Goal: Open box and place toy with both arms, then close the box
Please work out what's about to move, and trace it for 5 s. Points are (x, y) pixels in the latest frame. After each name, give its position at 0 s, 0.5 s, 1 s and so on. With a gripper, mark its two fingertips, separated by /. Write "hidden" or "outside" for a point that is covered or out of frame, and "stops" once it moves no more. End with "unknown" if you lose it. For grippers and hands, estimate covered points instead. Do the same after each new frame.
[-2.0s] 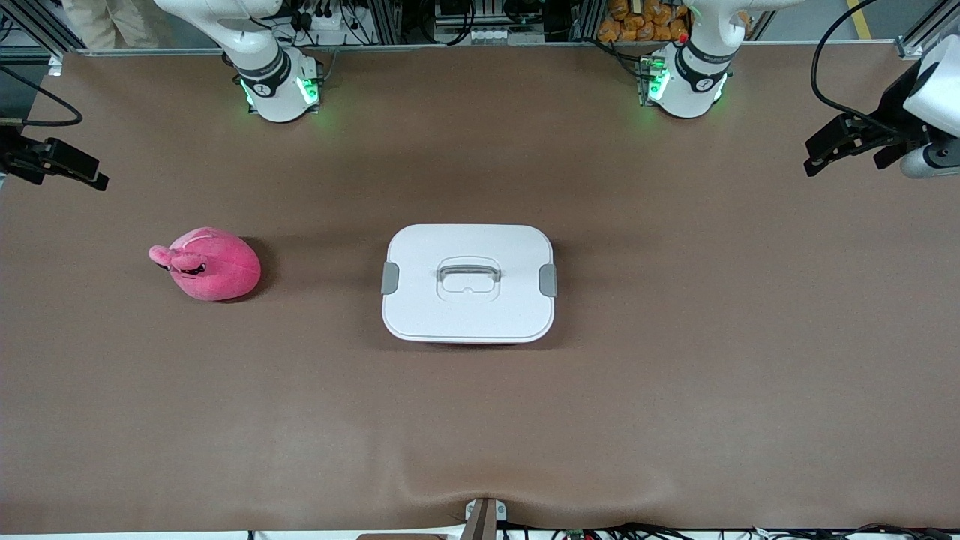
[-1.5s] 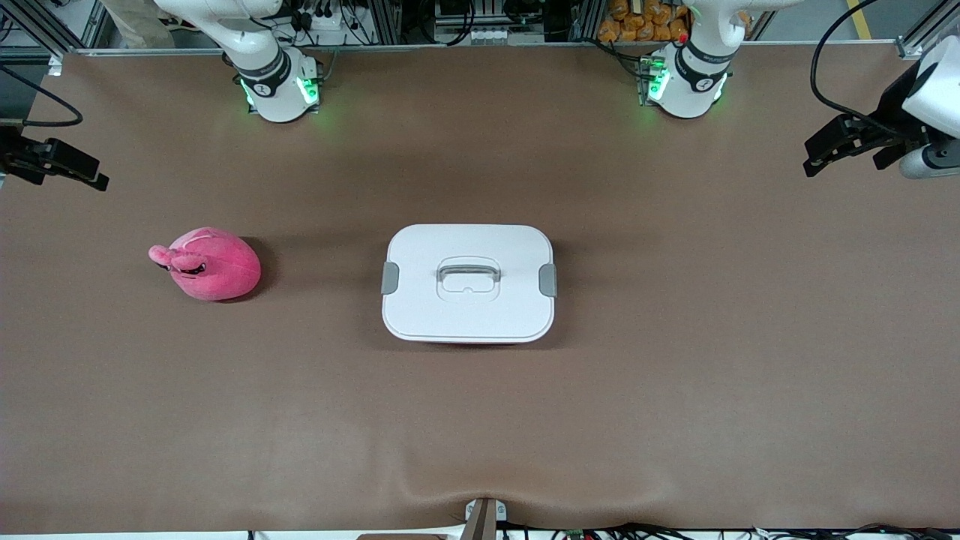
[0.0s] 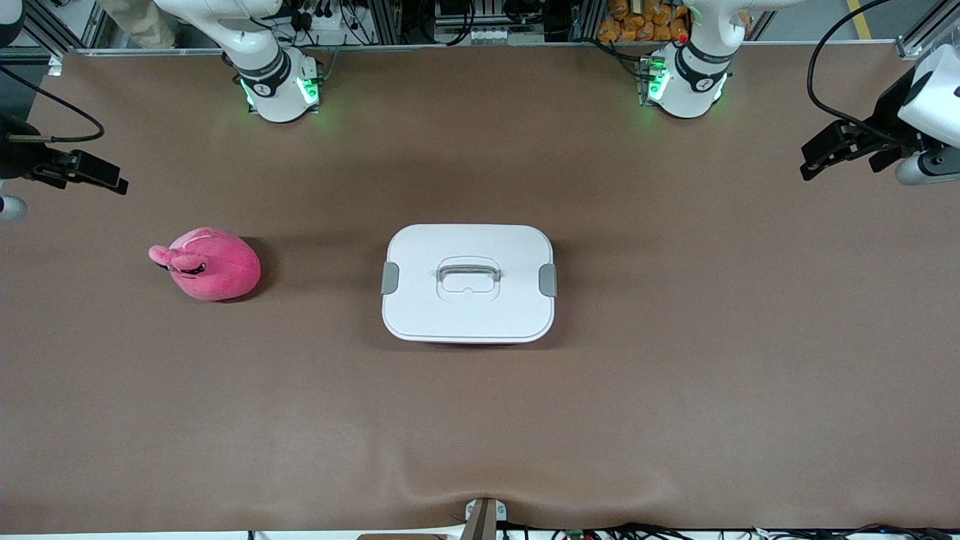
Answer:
robot's left gripper: (805, 176)/(869, 168) (798, 179)/(858, 164) (750, 186)/(804, 163) (704, 189)/(751, 158) (655, 192)/(696, 156) (613, 198)/(646, 157) (588, 201)/(613, 158) (558, 206)/(574, 160) (529, 214)/(539, 169) (503, 220)/(508, 177) (487, 228)/(490, 187)
robot's right gripper: (68, 183)/(124, 188) (70, 184)/(126, 189) (72, 194)/(128, 196) (62, 222)/(117, 215) (66, 236)/(118, 221) (75, 246)/(124, 225) (110, 264)/(152, 235) (134, 279)/(168, 242) (146, 289)/(171, 250) (155, 292)/(177, 252) (166, 291)/(185, 250)

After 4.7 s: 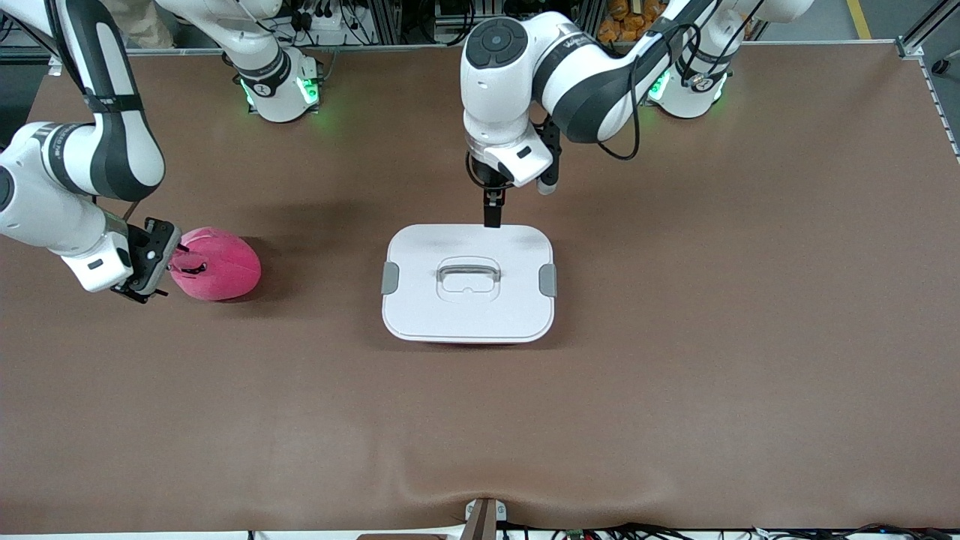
pink plush toy: (210, 264) (212, 266) (214, 268) (214, 268) (210, 285) (202, 298) (198, 300) (197, 300) (198, 297) (206, 289) (222, 278)
robot's left gripper: (493, 223)/(497, 182) (480, 236)/(481, 196) (476, 252)/(475, 216) (475, 265)/(476, 234) (471, 272)/(473, 245) (470, 275)/(472, 251) (470, 278)/(472, 256) (467, 277)/(469, 257) (464, 277)/(466, 260) (465, 275)/(466, 264) (466, 273)/(466, 269)
robot's right gripper: (161, 292)/(181, 251) (170, 290)/(189, 250) (183, 282)/(192, 260) (189, 274)/(191, 269) (180, 282)/(182, 277) (167, 291)/(170, 286) (162, 297)/(165, 292) (158, 295)/(162, 290) (158, 289)/(162, 284) (167, 280)/(171, 275) (185, 268)/(190, 264)

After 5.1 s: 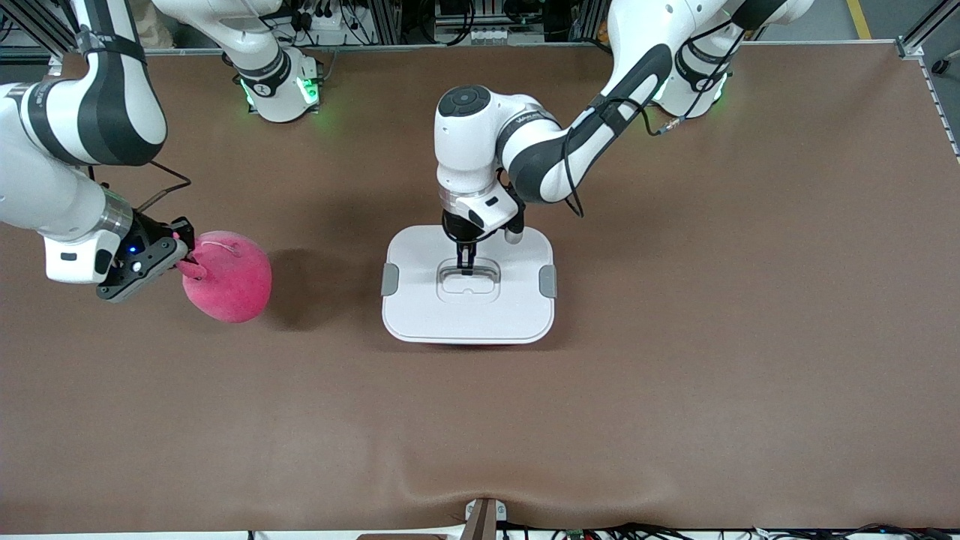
pink plush toy: (225, 276) (241, 266) (253, 262) (272, 255) (285, 252) (323, 269) (362, 265) (391, 258) (404, 264) (418, 269) (426, 280)
white box lid with grey handle: (468, 283) (468, 285) (466, 288) (468, 288) (497, 295) (548, 301) (608, 298) (665, 294) (709, 296) (753, 297) (762, 297)
robot's left gripper: (466, 272)/(466, 269) (465, 272)/(466, 270) (463, 275)/(463, 272) (465, 273)/(465, 270) (494, 281)/(495, 278) (548, 289)/(549, 286) (600, 286)/(601, 283) (673, 285)/(675, 282) (736, 287)/(738, 285) (768, 289)/(771, 287) (771, 290)/(773, 288)
robot's right gripper: (187, 267)/(192, 263) (204, 254)/(209, 252) (216, 250)/(222, 248) (235, 243)/(241, 242) (245, 237)/(252, 236) (290, 256)/(297, 254) (326, 256)/(332, 255) (355, 244)/(361, 243) (366, 242)/(372, 241) (392, 255)/(398, 255) (403, 267)/(409, 266)

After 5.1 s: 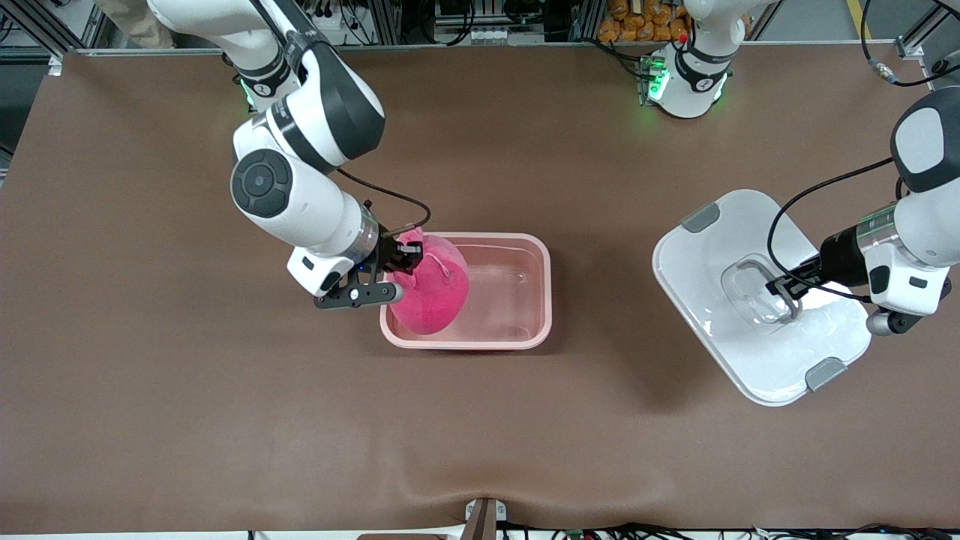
pink plush toy: (427, 282) (432, 291) (448, 294) (464, 296) (478, 299) (470, 298) stops
white box lid with grey handle: (762, 297) (761, 297) (761, 297) (761, 297) (761, 297) (761, 297) (761, 297) (761, 297) (743, 295) (688, 282) (620, 264)
robot's left gripper: (771, 290)/(773, 288) (770, 290)/(772, 288) (770, 290)/(772, 288) (770, 290)/(772, 288) (769, 289)/(772, 287) (769, 289)/(772, 287) (769, 289)/(772, 287) (769, 289)/(772, 287) (759, 288)/(762, 286) (698, 279)/(700, 276) (623, 255)/(625, 251)
robot's right gripper: (404, 270)/(410, 269) (411, 284)/(416, 284) (427, 282)/(432, 281) (457, 292)/(462, 291) (496, 293)/(501, 292) (480, 305)/(509, 298) (481, 302)/(524, 291) (469, 297)/(514, 288) (342, 315)/(386, 311) (208, 274)/(251, 267) (94, 211)/(147, 206)

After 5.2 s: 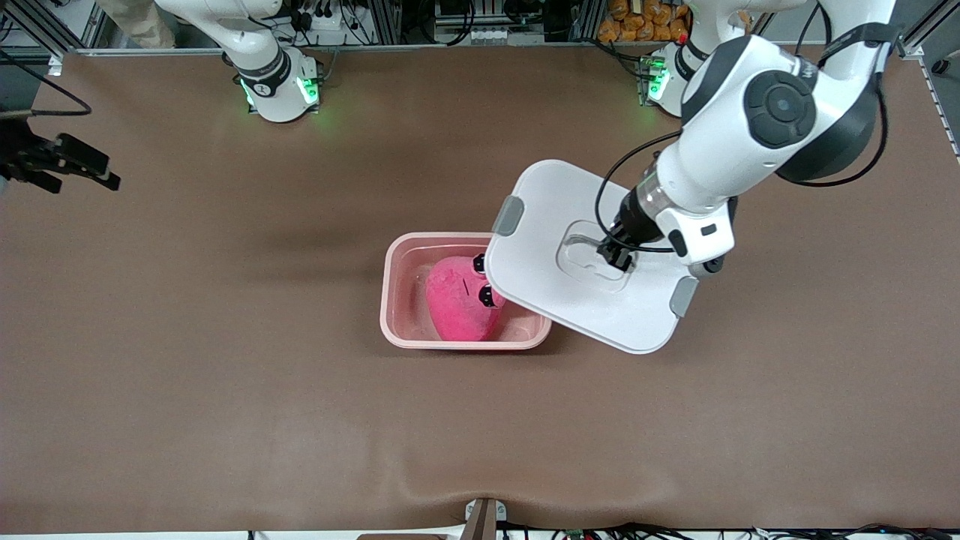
white box lid with grey handle: (594, 256) (547, 265) (507, 276) (477, 282) (470, 282) (470, 287) stops
robot's left gripper: (600, 252)/(602, 249) (549, 256)/(549, 253) (510, 263)/(510, 259) (472, 270)/(472, 267) (463, 267)/(464, 265) (463, 271)/(463, 269) (466, 277)/(467, 274) stops
robot's right gripper: (62, 188)/(116, 185) (30, 178)/(91, 173) (43, 194)/(104, 186) (34, 158)/(96, 152) (37, 152)/(98, 151) (10, 167)/(74, 166) (33, 167)/(94, 162) (35, 164)/(96, 159) (27, 162)/(89, 157) stops

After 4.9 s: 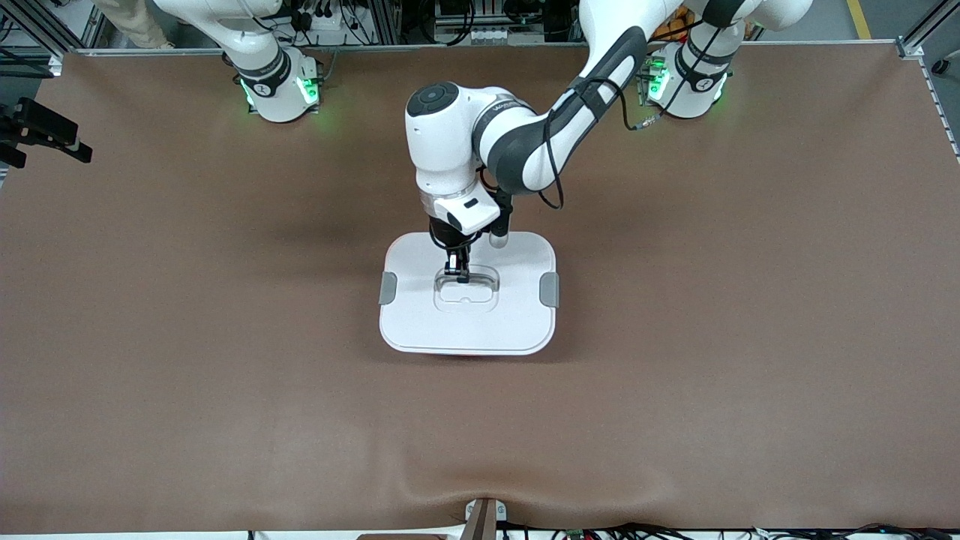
robot's right gripper: (27, 162)/(89, 157) (27, 162)/(89, 157) (28, 162)/(89, 157) (28, 162)/(89, 157) (28, 162)/(89, 157) (20, 161)/(82, 156) (25, 163)/(86, 159) (32, 164)/(92, 160) (19, 166)/(83, 167) (18, 175)/(81, 178) (19, 175)/(82, 178)

